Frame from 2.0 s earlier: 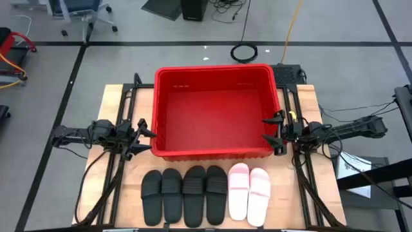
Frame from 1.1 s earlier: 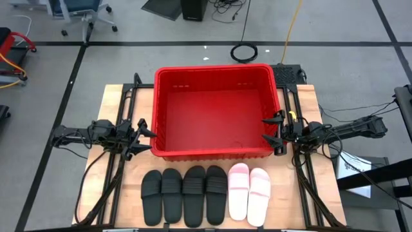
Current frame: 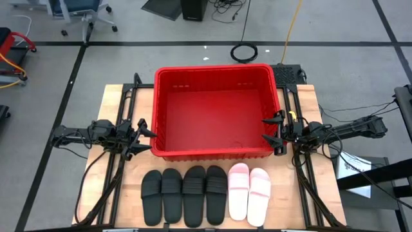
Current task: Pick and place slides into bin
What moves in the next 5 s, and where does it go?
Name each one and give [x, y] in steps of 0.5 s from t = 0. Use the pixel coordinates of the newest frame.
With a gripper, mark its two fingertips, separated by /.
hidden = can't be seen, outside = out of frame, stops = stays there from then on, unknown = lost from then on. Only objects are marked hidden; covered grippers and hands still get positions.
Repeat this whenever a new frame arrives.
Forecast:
robot's left gripper: [157, 137]/[152, 148] [157, 137]/[152, 148] [157, 137]/[152, 148] [157, 135]/[153, 145] [156, 126]/[153, 133] [143, 115]/[134, 121] [141, 110]/[131, 112] [124, 95]/[110, 98] [96, 71]/[77, 81] [69, 53]/[42, 70] [36, 76]/outside
robot's right gripper: [262, 137]/[261, 123] [262, 137]/[261, 123] [262, 136]/[261, 123] [262, 136]/[262, 123] [272, 131]/[269, 119] [298, 120]/[289, 110] [298, 117]/[288, 108] [320, 109]/[306, 98] [346, 96]/[331, 81] [393, 83]/[372, 61] [405, 98]/[375, 71]

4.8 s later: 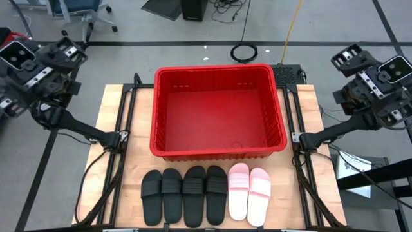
robot's left gripper: [44, 64]/[11, 86] [12, 108]/outside [88, 159]/[54, 185] [125, 195]/[101, 228] [131, 207]/outside [133, 203]/outside [133, 202]/outside [132, 195]/[115, 229] [135, 191]/[119, 225] stops
robot's right gripper: [403, 87]/[376, 62] [403, 129]/[371, 99] [363, 188]/[330, 155] [324, 218]/[305, 187] [278, 224]/[273, 199] [274, 224]/[272, 205] [263, 211]/[263, 196] [262, 202]/[263, 189] [261, 190]/[264, 178] [258, 183]/[262, 172] [257, 183]/[259, 177]

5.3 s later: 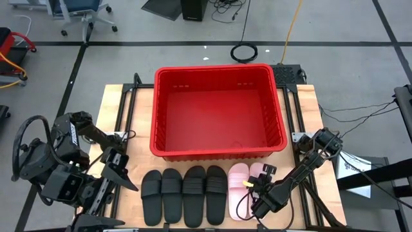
pink slide sandal: [258, 191] [260, 192] [263, 198] [271, 206] [266, 215] [265, 205] [261, 173] [257, 135] [252, 97] [250, 91] [249, 93]
robot's left gripper: [135, 190]/[120, 224] [135, 190]/[120, 224] [135, 190]/[120, 224] [135, 190]/[120, 224] [134, 190]/[120, 224] [135, 190]/[120, 224] [132, 187]/[118, 221] [132, 187]/[118, 221] [131, 175]/[119, 208] [132, 170]/[122, 202] [129, 154]/[120, 185]
robot's right gripper: [258, 182]/[259, 179] [259, 182]/[259, 182] [263, 185]/[263, 185] [266, 195]/[266, 195] [253, 212]/[253, 212] [248, 201]/[248, 201] [254, 174]/[254, 174] [256, 111]/[255, 111] [249, 74]/[249, 74] [251, 71]/[251, 71] [248, 76]/[248, 76]

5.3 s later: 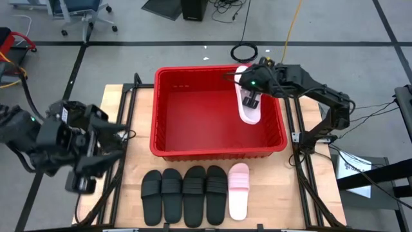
pink slide sandal: [248, 95] [249, 100] [250, 105] [251, 110] [253, 111] [252, 107] [250, 105] [250, 104] [250, 102] [252, 103] [252, 106]
robot's left gripper: [127, 124]/[123, 149] [115, 87]/[115, 107] [115, 57]/[119, 72] [114, 51]/[121, 66] stops
robot's right gripper: [246, 81]/[246, 81] [250, 92]/[250, 92] [250, 93]/[250, 93] [248, 100]/[249, 100] [248, 103]/[248, 102] [248, 97]/[248, 97] [247, 97]/[247, 97] [246, 98]/[246, 98] [247, 95]/[247, 95] [249, 96]/[249, 96] [250, 100]/[251, 95]

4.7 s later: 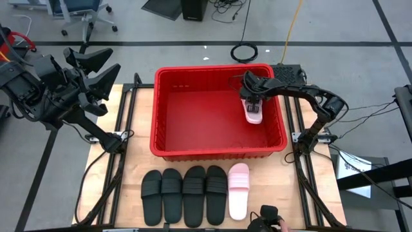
robot's left gripper: [112, 49]/[119, 64] [114, 51]/[121, 66] [116, 53]/[123, 68] [116, 54]/[124, 69] [118, 56]/[125, 71] [121, 60]/[129, 76] [122, 61]/[128, 77] [126, 65]/[130, 79] [130, 70]/[134, 84] stops
robot's right gripper: [249, 97]/[249, 95] [251, 101]/[252, 94] [250, 102]/[252, 95] [248, 104]/[251, 96] [241, 95]/[247, 89] [243, 79]/[243, 73] [283, 108]/[271, 97] [268, 174]/[256, 160] [250, 205]/[246, 193] [248, 195]/[246, 185] [240, 183]/[240, 174]

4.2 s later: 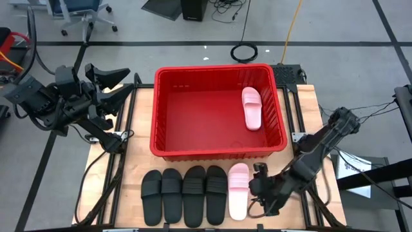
pink slide sandal: [238, 191] [240, 191] [241, 190] [243, 189] [249, 189] [248, 176] [240, 164] [227, 156] [228, 149] [229, 144] [229, 143]
robot's left gripper: [130, 70]/[134, 84] [130, 70]/[134, 84] [130, 70]/[134, 84] [131, 71]/[135, 85] [133, 75]/[137, 90] [146, 98]/[145, 119] [157, 122]/[151, 143] [171, 144]/[165, 166] [178, 133]/[174, 152] [188, 128]/[184, 144] [200, 138]/[196, 153]
robot's right gripper: [252, 202]/[250, 191] [245, 194]/[243, 184] [238, 179]/[239, 171] [240, 177]/[240, 177] [244, 178]/[244, 178] [238, 164]/[238, 164] [229, 175]/[229, 175] [211, 148]/[211, 148] [212, 136]/[212, 136] [212, 139]/[212, 139] [211, 135]/[211, 135]

